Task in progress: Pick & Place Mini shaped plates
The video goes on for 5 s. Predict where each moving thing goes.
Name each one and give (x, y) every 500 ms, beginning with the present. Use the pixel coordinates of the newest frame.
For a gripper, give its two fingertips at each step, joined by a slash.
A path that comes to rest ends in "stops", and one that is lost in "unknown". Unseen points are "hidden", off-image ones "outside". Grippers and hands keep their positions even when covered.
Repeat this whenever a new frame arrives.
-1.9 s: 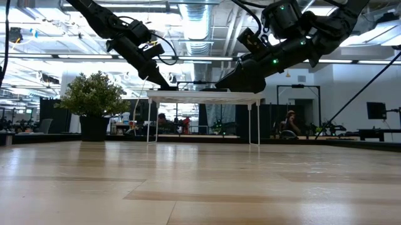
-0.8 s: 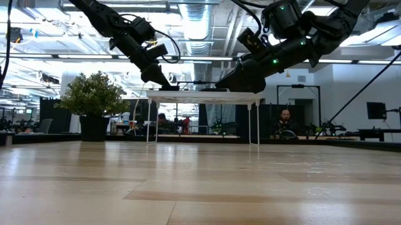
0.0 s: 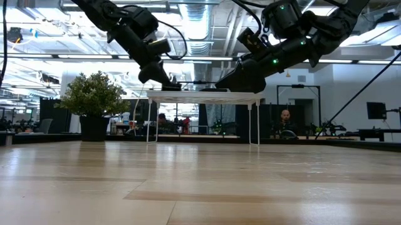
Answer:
robot's left gripper: (168, 94)/(168, 94) (168, 93)/(168, 93) (168, 93)/(168, 95) (168, 91)/(168, 94) (167, 79)/(167, 79) (168, 78)/(168, 78) (161, 82)/(161, 82) (154, 84)/(154, 84) (157, 93)/(159, 91) (159, 92)/(162, 89) (160, 97)/(163, 95)
robot's right gripper: (215, 86)/(216, 85) (215, 86)/(216, 85) (215, 86)/(216, 85) (215, 86)/(216, 85) (215, 86)/(216, 85) (216, 89)/(216, 87) (219, 85)/(220, 84) (219, 77)/(220, 75) stops

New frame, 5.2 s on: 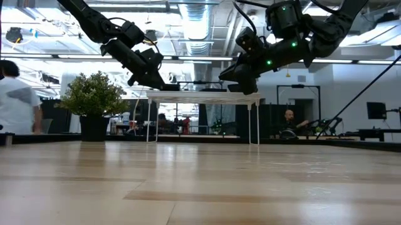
robot's left gripper: (159, 98)/(163, 96) (160, 100)/(163, 98) (163, 96)/(166, 95) (166, 76)/(167, 76) (167, 85)/(168, 85) (173, 83)/(172, 83) (174, 90)/(175, 92) (174, 85)/(174, 88) (165, 68)/(166, 69) (169, 80)/(169, 80) (168, 87)/(168, 87)

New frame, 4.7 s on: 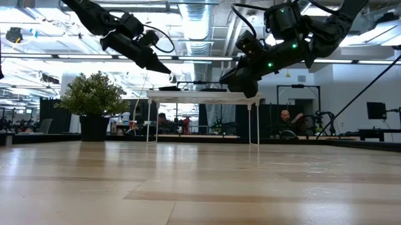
robot's left gripper: (168, 82)/(168, 82) (168, 87)/(168, 87) (168, 86)/(168, 86) (166, 91)/(166, 92) (166, 92)/(166, 93) (167, 95)/(168, 97) (167, 96)/(167, 96) (167, 96)/(167, 96) (168, 95)/(168, 95) (167, 94)/(167, 94) (170, 76)/(170, 76)

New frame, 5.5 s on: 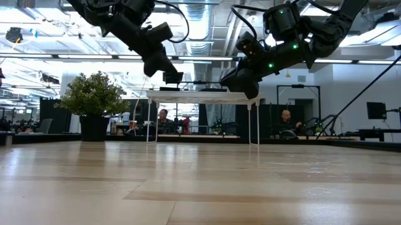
small black square plate: (173, 77) (171, 81) (169, 83) (169, 85) (170, 86) stops
robot's left gripper: (174, 81)/(174, 81) (173, 85)/(173, 86) (171, 88)/(172, 88) (171, 89)/(171, 89) (171, 87)/(172, 90) (170, 85)/(170, 90) (170, 65)/(172, 69) (140, 50)/(136, 47) (115, 57)/(109, 52) (118, 57)/(112, 51) (119, 58)/(114, 52)
robot's right gripper: (219, 84)/(220, 81) (219, 83)/(220, 81) (219, 83)/(220, 81) (219, 83)/(220, 81) (219, 83)/(220, 81) (219, 83)/(220, 81) (219, 79)/(220, 76) (254, 49)/(253, 50) (286, 70)/(283, 72) (285, 81)/(283, 83) (287, 79)/(285, 82)

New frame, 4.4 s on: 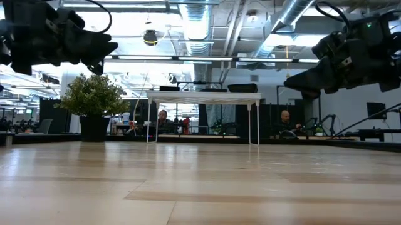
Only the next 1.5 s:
robot's left gripper: (116, 57)/(110, 51) (119, 58)/(114, 52) (112, 42)/(104, 36) outside

